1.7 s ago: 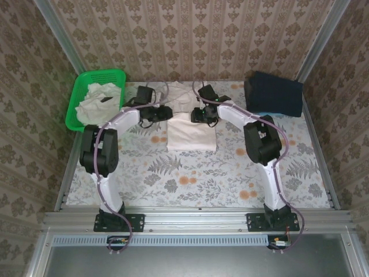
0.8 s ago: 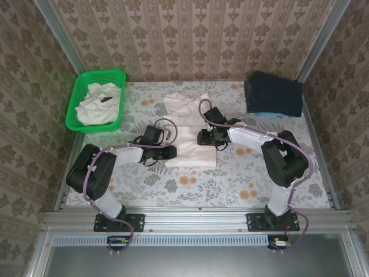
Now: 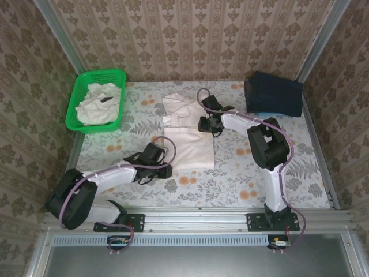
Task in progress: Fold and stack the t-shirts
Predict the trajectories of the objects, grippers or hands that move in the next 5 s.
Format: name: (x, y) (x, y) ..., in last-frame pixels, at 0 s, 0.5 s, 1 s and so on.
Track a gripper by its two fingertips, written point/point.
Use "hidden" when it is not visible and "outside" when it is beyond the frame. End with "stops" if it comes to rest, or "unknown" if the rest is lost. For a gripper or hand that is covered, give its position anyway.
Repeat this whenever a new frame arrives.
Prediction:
white t-shirt: (188, 132) (188, 132) (188, 132) (187, 133) (187, 136) (187, 137) (186, 133) (188, 128) stops
robot's left gripper: (165, 171)/(170, 171) (160, 167)/(169, 168) (163, 169)/(173, 168) (163, 168)/(173, 167) (170, 170)/(170, 170) (166, 157)/(166, 157) (158, 134)/(158, 134) (163, 115)/(163, 115) (163, 110)/(166, 109) (180, 115)/(183, 115) (176, 135)/(179, 135)
robot's right gripper: (202, 128)/(208, 129) (202, 145)/(212, 145) (204, 166)/(214, 167) (205, 165)/(212, 166) (211, 162)/(212, 162) (211, 150)/(211, 150) (204, 129)/(205, 129) (206, 114)/(206, 114) (204, 106)/(212, 109) (202, 109)/(209, 111) (196, 104)/(204, 107)

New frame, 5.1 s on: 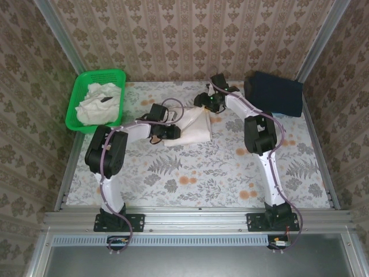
robot's left gripper: (175, 134)/(179, 134) (176, 109)/(180, 109) (171, 112)/(173, 112) (167, 110)/(170, 110) (151, 105)/(161, 104) (144, 125)/(161, 123) (149, 123)/(163, 121) (151, 124)/(164, 122) (149, 124)/(162, 122) stops
robot's right gripper: (196, 104)/(205, 108) (203, 110)/(210, 113) (203, 136)/(210, 137) (192, 135)/(198, 136) (209, 115)/(228, 116) (246, 84)/(265, 85) (246, 98)/(264, 93) (250, 103)/(259, 100) (235, 109)/(245, 107) (276, 93)/(294, 103) (284, 98)/(294, 111)

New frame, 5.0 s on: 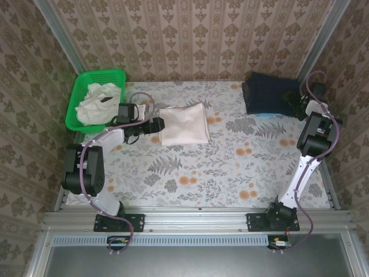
white t-shirt: (184, 125) (184, 125) (184, 125) (184, 125) (184, 126) (183, 127) (177, 132) (174, 135) stops
stack of folded dark t-shirts: (272, 96) (262, 92) (233, 100) (231, 103) (231, 106) stops
robot's left gripper: (149, 126)/(163, 124) (149, 128)/(163, 126) (149, 128)/(163, 126) (149, 133)/(164, 130) (155, 134)/(168, 132) (157, 135)/(168, 133) (142, 139)/(156, 135) (145, 135)/(159, 132) (153, 133)/(162, 131) (154, 137)/(161, 134) (156, 137)/(160, 135)
robot's right gripper: (284, 98)/(294, 112) (269, 95)/(282, 102) (239, 104)/(253, 105) (239, 112)/(256, 115) (207, 125)/(224, 124) (196, 133)/(209, 133) (187, 148)/(194, 147) (191, 143)/(205, 145) (189, 136)/(196, 139) (187, 135)/(189, 135) (186, 131)/(188, 131)

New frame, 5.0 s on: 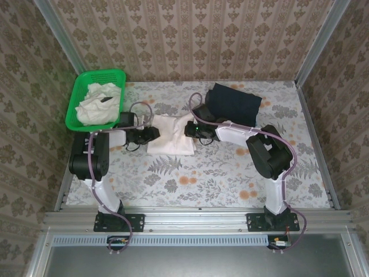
white t-shirt: (171, 135) (199, 100) (228, 83) (233, 105) (233, 105) (234, 105) (234, 106) (234, 105) (235, 104) (235, 104) (239, 101)
robot's left gripper: (155, 137)/(160, 135) (174, 116)/(175, 116) (216, 78)/(216, 78) (213, 104)/(216, 104) (203, 105)/(210, 105) (210, 111)/(217, 111) (214, 114)/(215, 114) (203, 120)/(207, 119) (159, 122)/(170, 120) (152, 135)/(163, 133) (151, 135)/(162, 133)
robot's right gripper: (186, 131)/(188, 132) (199, 115)/(200, 115) (248, 84)/(249, 85) (250, 105)/(253, 108) (248, 103)/(257, 107) (242, 113)/(254, 118) (243, 111)/(256, 116) (234, 112)/(252, 115) (213, 131)/(227, 118) (223, 126)/(232, 110) (236, 123)/(245, 107)

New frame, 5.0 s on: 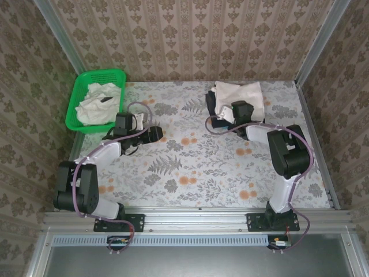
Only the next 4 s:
white t-shirt: (239, 101) (247, 96) (247, 96) (247, 96) (261, 95) (281, 93) stops
stack of folded dark t-shirts: (236, 106) (243, 102) (243, 102) (244, 102) (257, 100) (276, 98) stops
robot's left gripper: (151, 135)/(162, 133) (152, 136)/(163, 134) (152, 134)/(164, 132) (146, 135)/(161, 133) (138, 137)/(154, 134) (136, 139)/(152, 135) (132, 140)/(148, 136) (102, 142)/(124, 139) (108, 142)/(128, 142)
robot's right gripper: (236, 123)/(244, 107) (248, 118)/(259, 103) (218, 102)/(235, 88) (216, 107)/(231, 97) (235, 103)/(251, 95) (258, 97)/(274, 91) (255, 92)/(273, 88) (250, 114)/(273, 116) (251, 129)/(272, 131)

